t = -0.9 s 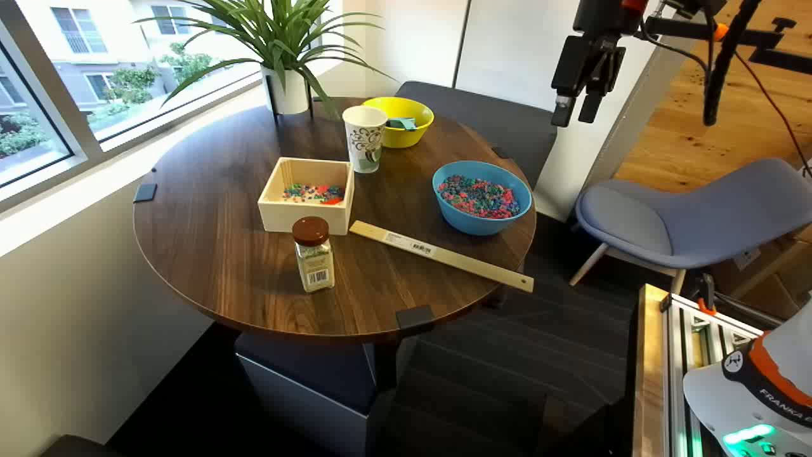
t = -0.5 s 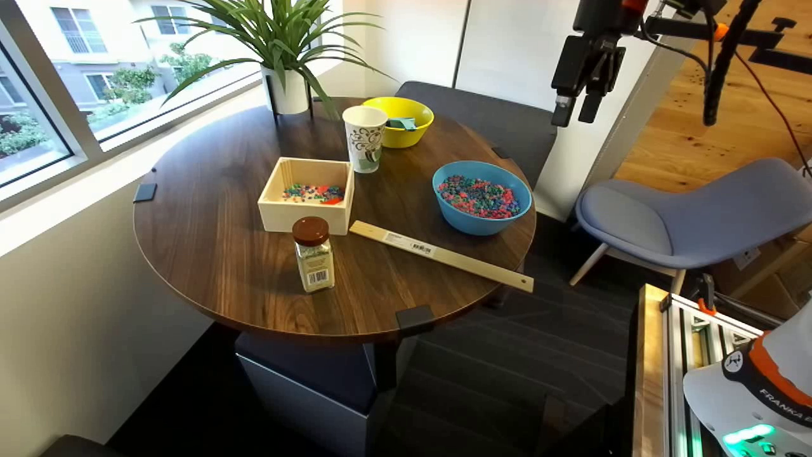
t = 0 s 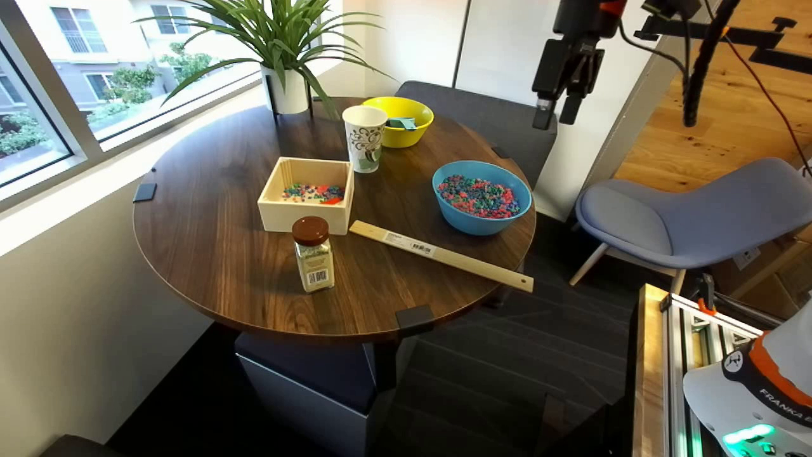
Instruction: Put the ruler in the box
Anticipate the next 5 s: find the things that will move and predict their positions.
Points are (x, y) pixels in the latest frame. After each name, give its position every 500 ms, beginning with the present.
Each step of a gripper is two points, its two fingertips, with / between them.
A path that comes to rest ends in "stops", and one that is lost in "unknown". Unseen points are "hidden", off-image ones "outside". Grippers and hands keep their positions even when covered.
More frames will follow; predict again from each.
wooden ruler: (440, 255) (440, 255) (440, 255) (440, 255) (440, 255) (440, 255) (440, 255) (440, 255) (440, 255) (438, 259) (463, 243)
gripper: (564, 124)/(540, 130) (492, 178)/(460, 184) (502, 193)/(469, 201) (473, 184)/(443, 192) (449, 198)/(429, 225) (447, 212)/(430, 244) (425, 226)/(409, 266) (404, 211)/(382, 245) (415, 225)/(396, 255) (408, 239)/(399, 251) (427, 225)/(419, 237)

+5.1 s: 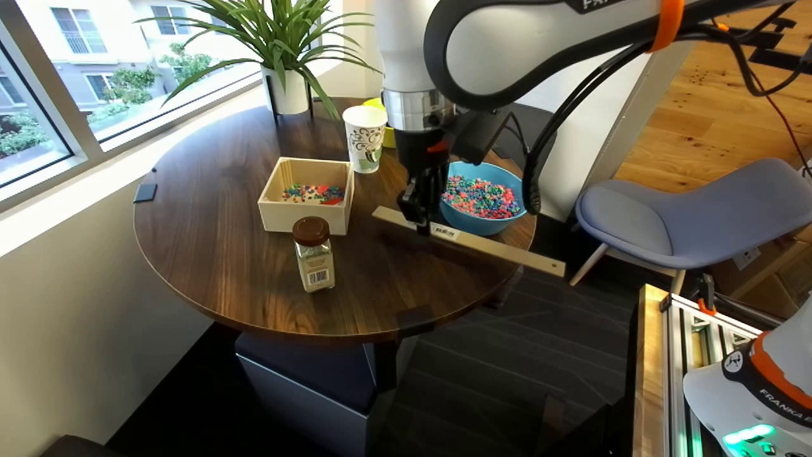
wooden ruler: (467, 240) (485, 230) (447, 227) (383, 199) (326, 163) (289, 136) (251, 109) (228, 116) (207, 128) (220, 160) (244, 170)
gripper: (433, 220)/(426, 232) (444, 211)/(438, 221) (410, 204)/(400, 212) (346, 182)/(333, 189) (300, 123)/(288, 131) (264, 99)/(254, 108) (231, 89)/(230, 103) (209, 86)/(211, 102) (188, 110)/(192, 128) (202, 150)/(210, 166) (225, 161)/(234, 176)

